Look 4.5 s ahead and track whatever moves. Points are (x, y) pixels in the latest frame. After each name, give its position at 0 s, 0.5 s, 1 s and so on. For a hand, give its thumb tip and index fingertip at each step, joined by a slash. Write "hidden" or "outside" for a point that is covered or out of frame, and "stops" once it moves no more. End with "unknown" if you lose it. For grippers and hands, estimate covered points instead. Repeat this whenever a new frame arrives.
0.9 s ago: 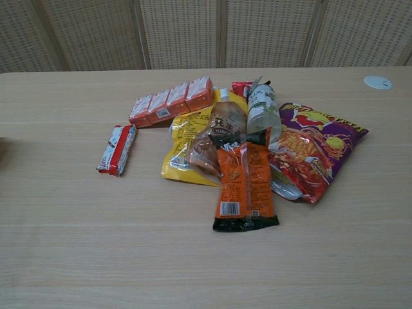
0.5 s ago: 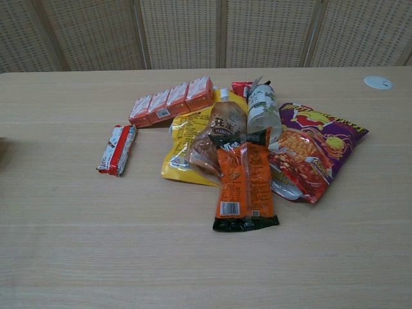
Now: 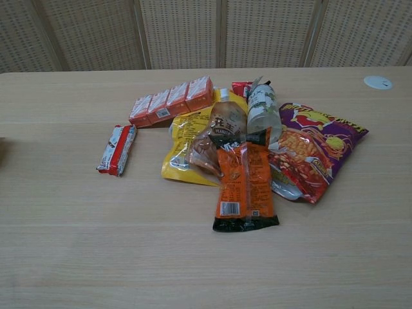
red and white snack packet: (117, 150) (117, 150) (117, 150) (117, 150) (117, 150) (117, 150) (110, 148) (103, 136) (84, 88) (44, 17)
five-fingered robot hand: outside (7, 86)/(79, 53) (40, 138)/(115, 117) (66, 155)/(138, 141) (79, 161)/(148, 150) (86, 161)/(138, 148) (92, 161)/(117, 151) (91, 152)/(107, 142) (66, 107)/(83, 94) (22, 39)/(38, 21)

